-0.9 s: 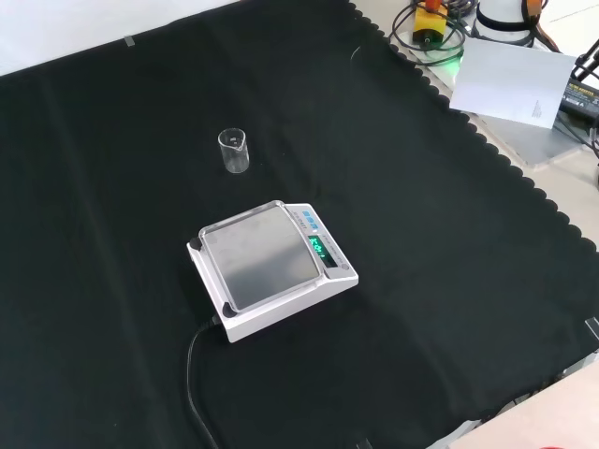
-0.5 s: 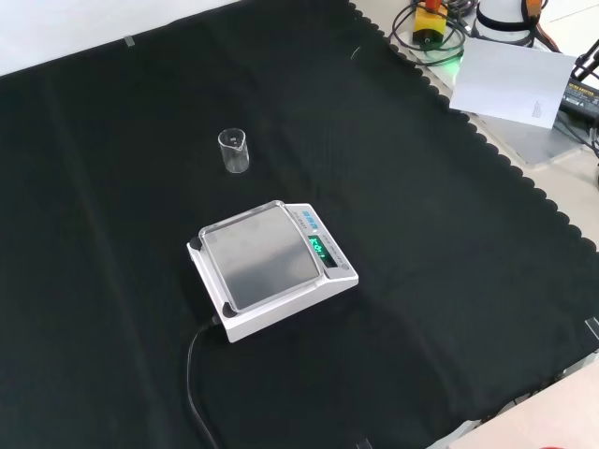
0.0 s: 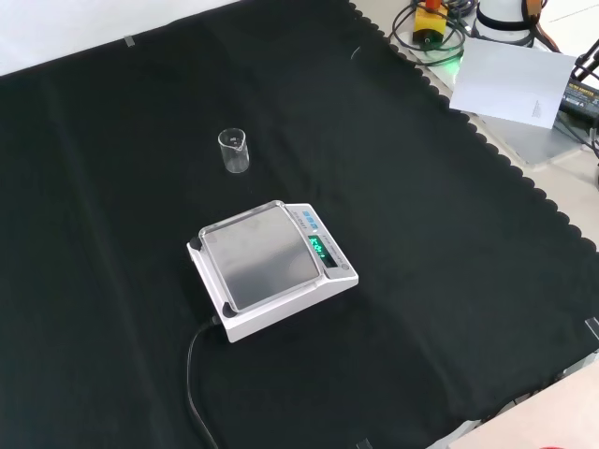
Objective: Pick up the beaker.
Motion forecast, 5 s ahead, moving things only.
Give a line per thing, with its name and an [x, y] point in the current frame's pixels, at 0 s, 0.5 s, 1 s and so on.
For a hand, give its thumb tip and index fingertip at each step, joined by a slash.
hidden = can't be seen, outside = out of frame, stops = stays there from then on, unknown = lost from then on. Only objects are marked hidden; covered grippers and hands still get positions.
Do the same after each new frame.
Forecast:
white five-fingered robot hand: outside outside [301, 51]/[254, 41] [297, 62]/[250, 53] [295, 91]/[229, 78] [283, 111]/[214, 104] [279, 123]/[218, 124] [282, 134]/[218, 138] [279, 139]/[209, 147] [266, 143]/[207, 157] [266, 142]/[216, 155]

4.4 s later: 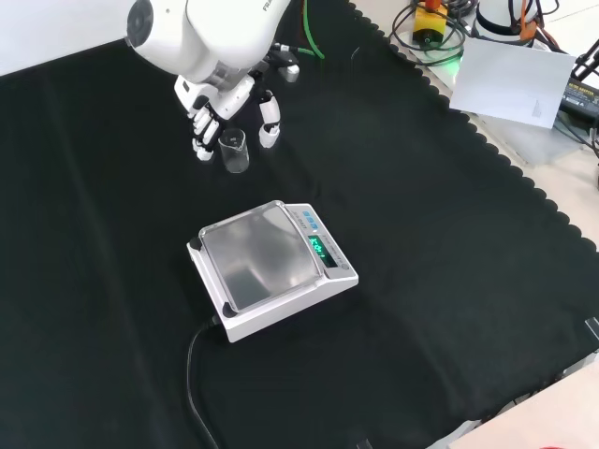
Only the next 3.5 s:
clear glass beaker: [234, 151] [239, 150] [244, 149] [249, 149] [247, 144] [247, 130] [246, 113] [248, 99]
white five-fingered robot hand: [266, 143]/[205, 157] [266, 142]/[214, 155] [266, 142]/[224, 153] [266, 141]/[233, 151] [267, 138]/[232, 145] [268, 122]/[232, 131] [268, 104]/[231, 115] [271, 89]/[234, 101]

